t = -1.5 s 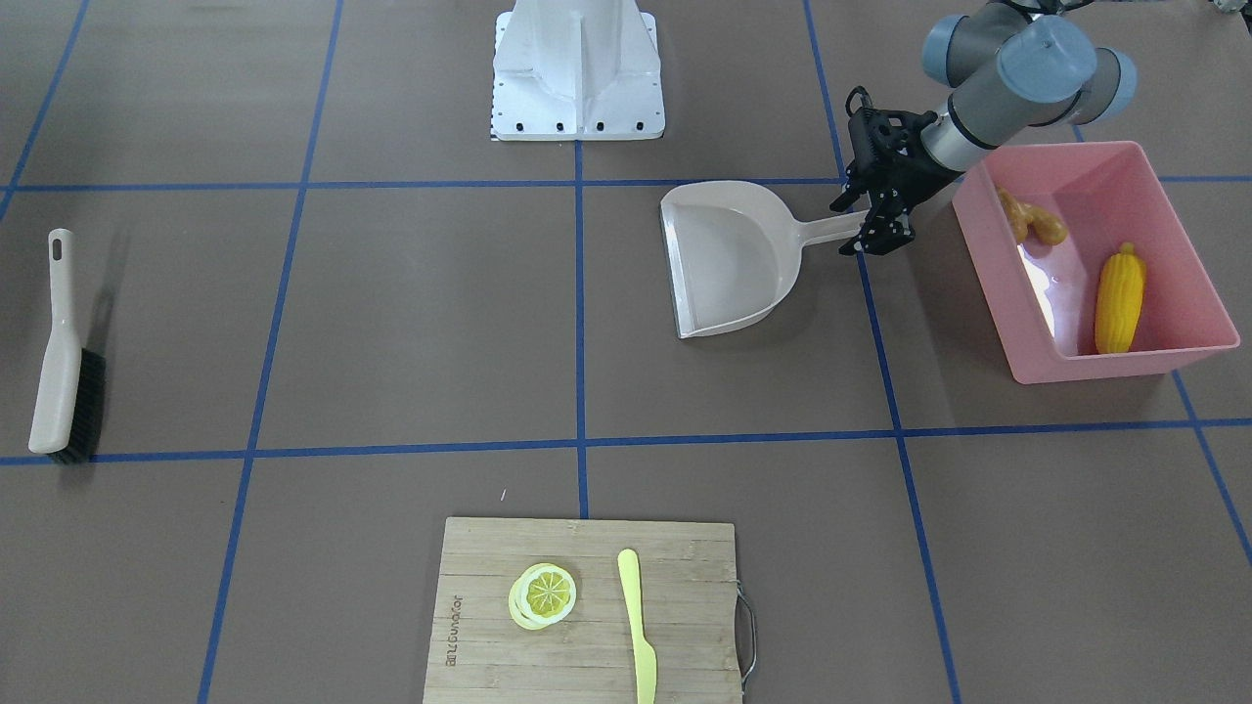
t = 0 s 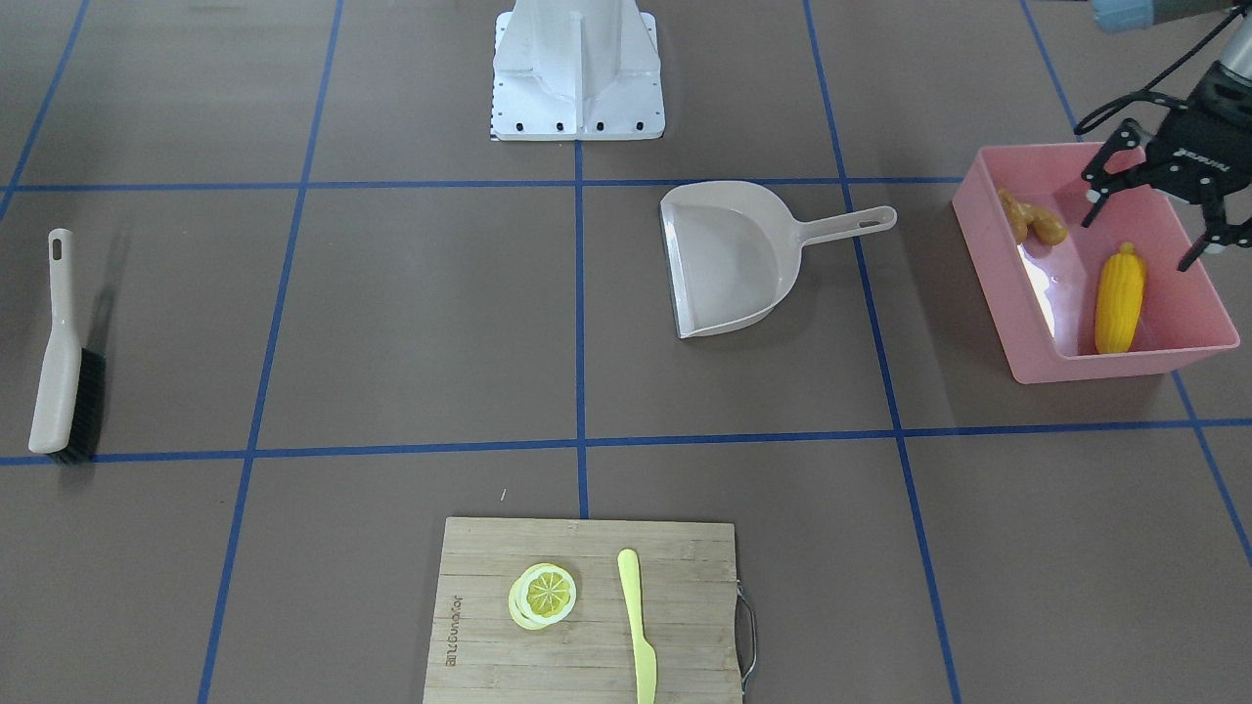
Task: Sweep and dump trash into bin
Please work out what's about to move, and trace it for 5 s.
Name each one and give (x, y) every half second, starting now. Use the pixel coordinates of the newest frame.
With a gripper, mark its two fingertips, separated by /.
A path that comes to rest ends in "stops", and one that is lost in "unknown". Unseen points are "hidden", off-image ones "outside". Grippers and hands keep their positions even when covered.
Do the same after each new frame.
robot's left gripper: (1176, 268)/(1089, 228) outside/(1234, 228) outside outside outside outside stops

